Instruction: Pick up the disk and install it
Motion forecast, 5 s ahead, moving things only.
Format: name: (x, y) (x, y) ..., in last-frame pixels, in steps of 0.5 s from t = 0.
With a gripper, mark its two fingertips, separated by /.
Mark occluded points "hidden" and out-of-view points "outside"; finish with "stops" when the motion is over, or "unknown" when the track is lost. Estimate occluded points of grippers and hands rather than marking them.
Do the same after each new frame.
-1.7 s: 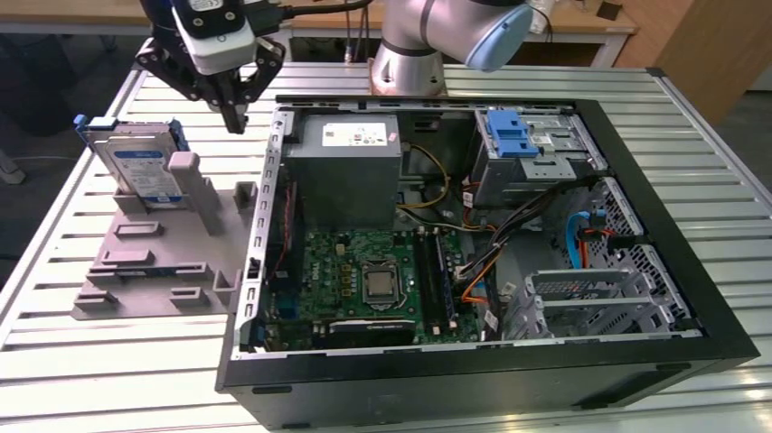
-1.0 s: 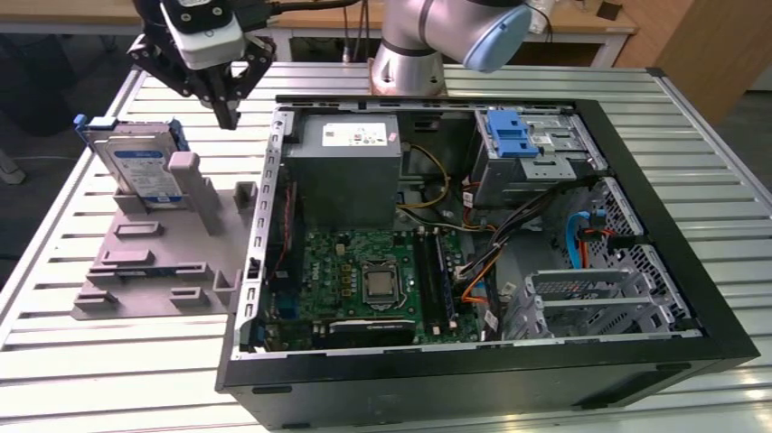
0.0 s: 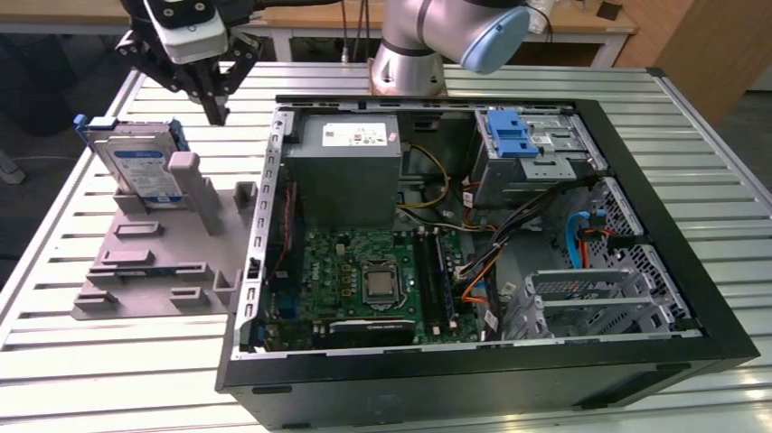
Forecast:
gripper: (224, 118)/(224, 118) (220, 119)/(220, 119) (218, 120)/(217, 120) (214, 120)/(214, 120) (207, 119)/(206, 119) (191, 116)/(190, 116) (174, 114)/(173, 114) (154, 115)/(154, 115) (138, 114)/(137, 114) (124, 111)/(124, 111) (112, 110)/(111, 110)

